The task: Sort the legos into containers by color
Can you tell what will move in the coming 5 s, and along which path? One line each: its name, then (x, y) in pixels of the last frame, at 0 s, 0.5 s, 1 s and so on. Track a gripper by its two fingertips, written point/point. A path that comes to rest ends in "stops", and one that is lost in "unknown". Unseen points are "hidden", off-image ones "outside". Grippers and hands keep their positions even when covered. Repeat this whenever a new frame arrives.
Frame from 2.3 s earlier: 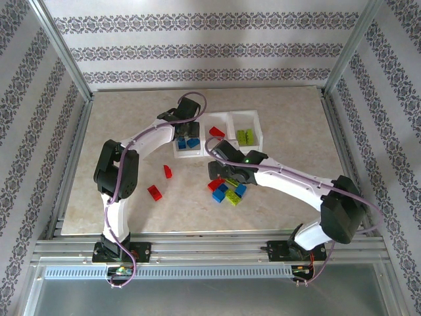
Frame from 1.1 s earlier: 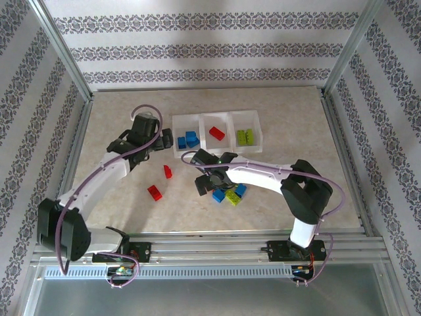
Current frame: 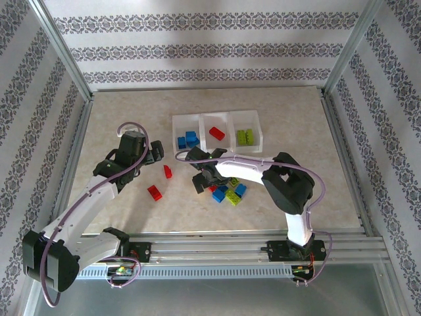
long red lego brick: (216, 184) (215, 184) (214, 185) hidden hidden hidden (220, 144) (220, 144) (220, 144) hidden hidden
robot's left gripper: (132, 153)/(156, 147) (132, 154)/(156, 148) (132, 155)/(156, 149) (130, 158)/(154, 152) (129, 160)/(153, 154) (129, 162)/(153, 155) (129, 162)/(153, 155) (130, 162)/(154, 156) (131, 164)/(155, 157) stops
robot's right gripper: (203, 187)/(222, 179) (202, 192)/(219, 185) (204, 189)/(217, 184) (209, 150)/(222, 147) (214, 139)/(226, 136) (210, 138)/(226, 133) (212, 137)/(228, 133) (226, 158)/(242, 154) (227, 174)/(242, 170) (226, 179)/(240, 175) (226, 181)/(235, 179)

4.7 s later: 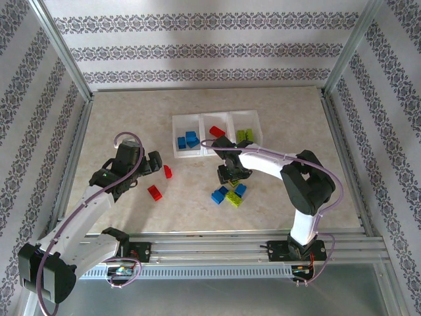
lime green lego brick: (231, 178) (232, 179) (240, 160) (247, 135) (245, 131) (246, 136) stops
robot's left gripper: (132, 165)/(155, 158) (132, 166)/(155, 159) (131, 166)/(155, 159) (132, 166)/(155, 159) (133, 168)/(156, 161) (142, 169)/(164, 163) (173, 175)/(194, 178) (201, 190)/(219, 201) (209, 191)/(223, 202) (211, 194)/(220, 201) (205, 183)/(214, 187)
robot's right gripper: (225, 180)/(238, 177) (227, 180)/(234, 179) (235, 163)/(241, 162) (245, 129)/(251, 129) (240, 130)/(247, 130) (239, 130)/(249, 130) (244, 129)/(259, 129) (253, 143)/(276, 149) (260, 148)/(283, 156) stops

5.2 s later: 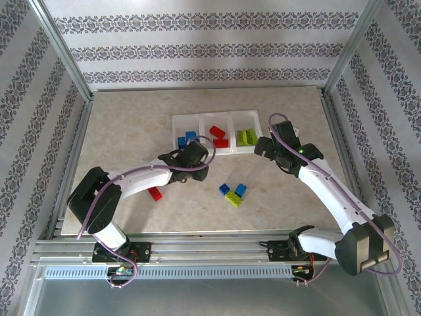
robot's left gripper: (195, 168)/(204, 171) (183, 127)/(192, 127) (182, 123)/(191, 123) (181, 127)/(193, 127) (176, 123)/(191, 122) (159, 130)/(182, 127) (144, 145)/(168, 140) (140, 152)/(163, 145) (139, 153)/(162, 146) (136, 159)/(159, 151) (134, 166)/(157, 158)
robot's right gripper: (263, 147)/(286, 156) (261, 146)/(285, 155) (260, 147)/(284, 155) (258, 152)/(282, 159) (252, 166)/(276, 171) (241, 182)/(262, 186) (237, 187)/(255, 190) (236, 187)/(249, 189) (238, 190)/(246, 191) (225, 170)/(231, 170) (195, 137)/(202, 136)

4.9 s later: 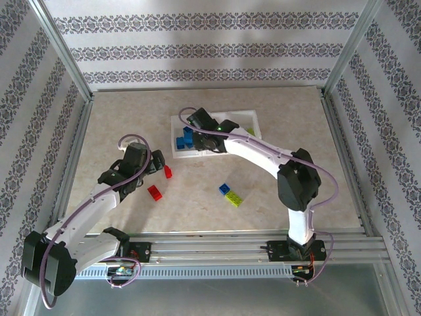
robot's left gripper: (135, 164)/(157, 156) (135, 169)/(158, 161) (136, 170)/(158, 162) (137, 172)/(159, 164) (137, 176)/(159, 168) (142, 186)/(162, 179) (142, 195)/(161, 190) (144, 196)/(161, 192) (150, 193)/(160, 192) (150, 190)/(159, 189) (160, 161)/(168, 160)
robot's right gripper: (199, 142)/(206, 141) (183, 128)/(189, 126) (179, 127)/(185, 126) (176, 128)/(186, 126) (178, 126)/(189, 123) (194, 136)/(210, 133) (212, 148)/(236, 145) (222, 148)/(246, 147) (223, 148)/(248, 148) (226, 148)/(251, 149) (234, 148)/(259, 151)

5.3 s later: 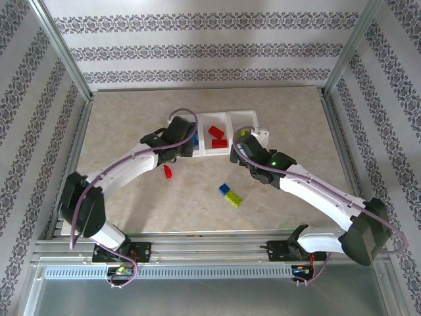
robot's left gripper: (180, 146)/(188, 147) (205, 131)/(213, 132) (211, 130)/(219, 133) (208, 128)/(219, 132) (187, 127)/(210, 131) (161, 149)/(185, 149) (147, 162)/(171, 158) (146, 164)/(169, 159) stops
robot's right gripper: (238, 150)/(263, 153) (243, 150)/(269, 155) (244, 150)/(270, 155) (245, 151)/(270, 156) (234, 166)/(259, 167) (229, 194)/(249, 190) (230, 204)/(245, 200) (229, 201)/(238, 198) (231, 199)/(238, 197) (243, 178)/(249, 178) (251, 144)/(257, 144)

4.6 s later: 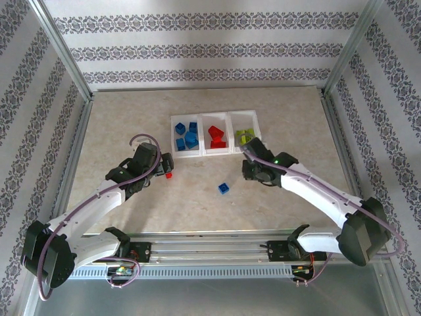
lime green lego brick: hidden hidden (244, 128) (240, 129) (237, 134) stops
robot's left gripper: (143, 165)/(167, 159) (143, 165)/(166, 159) (144, 166)/(167, 160) (145, 168)/(168, 163) (145, 168)/(168, 163) (146, 168)/(169, 163) (151, 175)/(171, 172) (157, 174)/(174, 172) (162, 171)/(173, 170) (165, 170)/(172, 170) (166, 164)/(171, 164)
robot's right gripper: (248, 170)/(254, 170) (249, 138)/(255, 139) (241, 124)/(247, 124) (236, 127)/(246, 127) (237, 126)/(247, 127) (240, 126)/(256, 127) (242, 134)/(266, 137) (249, 141)/(273, 146) stops

